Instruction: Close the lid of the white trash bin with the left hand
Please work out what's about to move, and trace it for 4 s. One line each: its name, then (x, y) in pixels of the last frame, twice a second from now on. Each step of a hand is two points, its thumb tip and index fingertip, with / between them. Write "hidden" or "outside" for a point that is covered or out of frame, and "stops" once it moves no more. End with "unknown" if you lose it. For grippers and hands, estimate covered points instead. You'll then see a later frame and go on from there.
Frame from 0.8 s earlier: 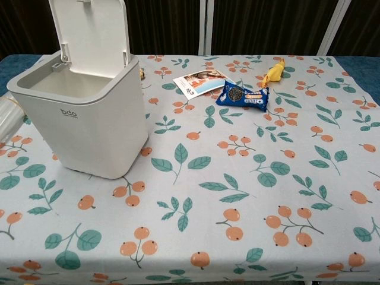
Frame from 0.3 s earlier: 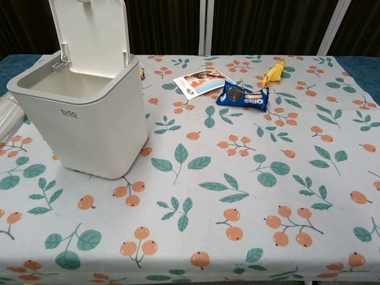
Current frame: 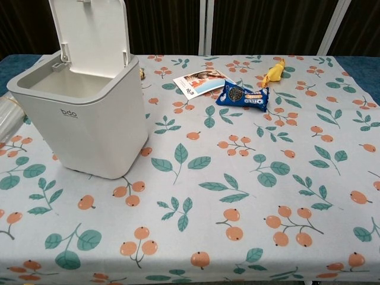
white trash bin lid: (91, 34) (91, 34) (91, 34) (91, 34) (89, 35) (77, 37) (71, 57) (74, 69) (78, 75)
left robot hand: outside outside outside (56, 9)/(85, 5) (58, 12)/(87, 9) (40, 29)/(73, 22) (29, 62)/(65, 51) (32, 86)/(66, 70) (36, 103)/(69, 83)

